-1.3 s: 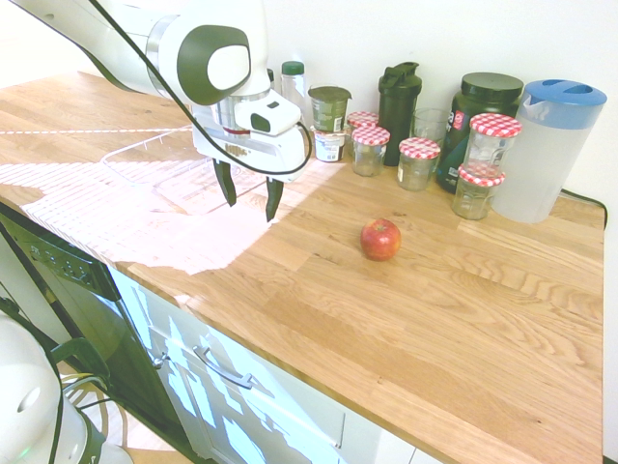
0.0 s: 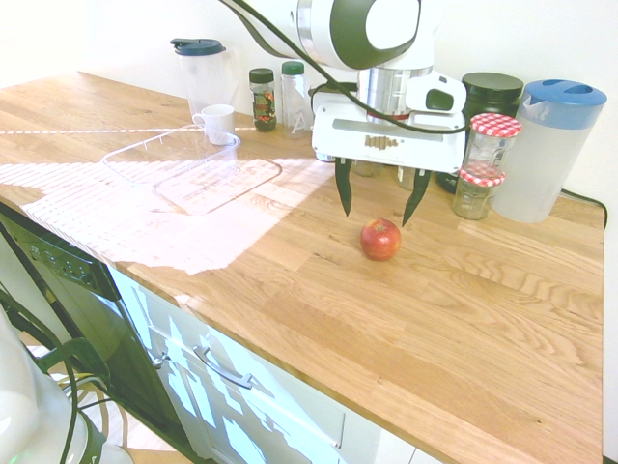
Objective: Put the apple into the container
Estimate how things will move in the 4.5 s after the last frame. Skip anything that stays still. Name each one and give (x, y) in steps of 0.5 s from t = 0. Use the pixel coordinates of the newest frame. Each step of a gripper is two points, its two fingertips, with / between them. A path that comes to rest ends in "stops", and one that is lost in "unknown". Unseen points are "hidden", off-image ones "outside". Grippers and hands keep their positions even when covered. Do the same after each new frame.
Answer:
red apple: (380, 240) (380, 240) (380, 240) (378, 239) (373, 236) (316, 153) (229, 123) (187, 141) (176, 158) (177, 166)
robot gripper: (348, 216)/(403, 226) (349, 227)/(401, 237) (350, 239)/(399, 249) (351, 246)/(397, 255) (350, 244)/(392, 253) (296, 162)/(336, 169) (211, 134)/(247, 138) (171, 150)/(203, 155) (162, 166)/(192, 171) (162, 174)/(192, 179)

